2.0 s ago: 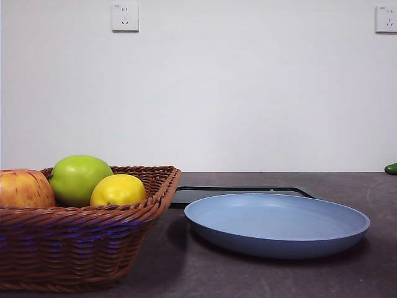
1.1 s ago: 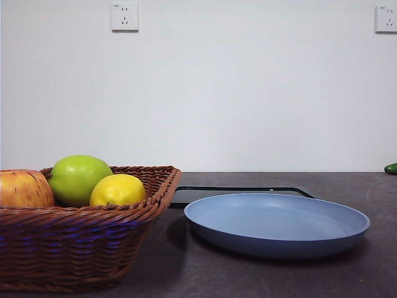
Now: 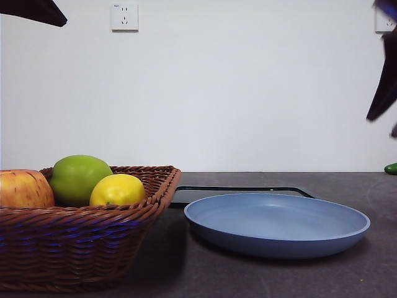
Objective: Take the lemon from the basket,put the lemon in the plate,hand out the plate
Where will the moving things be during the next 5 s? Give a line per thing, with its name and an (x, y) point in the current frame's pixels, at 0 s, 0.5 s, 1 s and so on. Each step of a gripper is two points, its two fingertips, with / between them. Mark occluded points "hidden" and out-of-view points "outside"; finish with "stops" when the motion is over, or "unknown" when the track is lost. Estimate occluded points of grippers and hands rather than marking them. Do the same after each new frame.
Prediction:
yellow lemon: (118, 196) (118, 196) (118, 196) (118, 196) (118, 196) (118, 194) (120, 173) (210, 53) (239, 97) (248, 113) (282, 152)
blue plate: (277, 225) (277, 225) (287, 206) (309, 163) (321, 138) (321, 138) (321, 138) (296, 148) (259, 149) (244, 142) (260, 169)
left gripper: (66, 24)/(78, 0) (55, 40)/(72, 13) (40, 56)/(68, 24) (22, 79)/(65, 46) (80, 148)/(131, 118) (90, 212)/(149, 198) (104, 190)/(148, 178) (203, 83)/(242, 49) (224, 120)/(272, 102) (217, 134)/(280, 116) (195, 63)/(252, 24)
right gripper: (369, 120)/(392, 137) (343, 195)/(369, 204) (348, 202)/(369, 205) (377, 161)/(392, 164) (391, 136)/(396, 139) (391, 136)/(396, 139) (391, 136)/(396, 139) (367, 147)/(382, 148) (335, 147)/(351, 146) (324, 137)/(341, 139) (328, 166)/(339, 167)

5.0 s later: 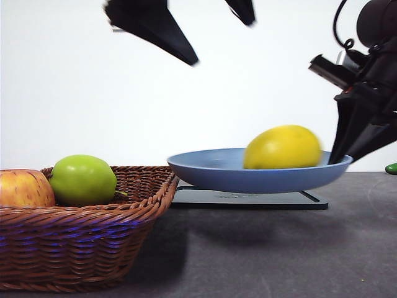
yellow lemon: (283, 152) (255, 143) (252, 175) (256, 179) stops
blue plate: (260, 170) (252, 151) (252, 183) (257, 189) stops
left gripper: (195, 63)/(252, 24) outside outside outside (102, 16)/(125, 4) (48, 34)/(71, 1) outside outside outside outside outside
right gripper: (329, 166)/(341, 168) (300, 149)/(306, 152) (298, 180)/(307, 185) (307, 158)/(323, 165) (317, 89)/(335, 97) (318, 16)/(332, 27) (344, 48)/(350, 55) (352, 60)/(356, 66) stops

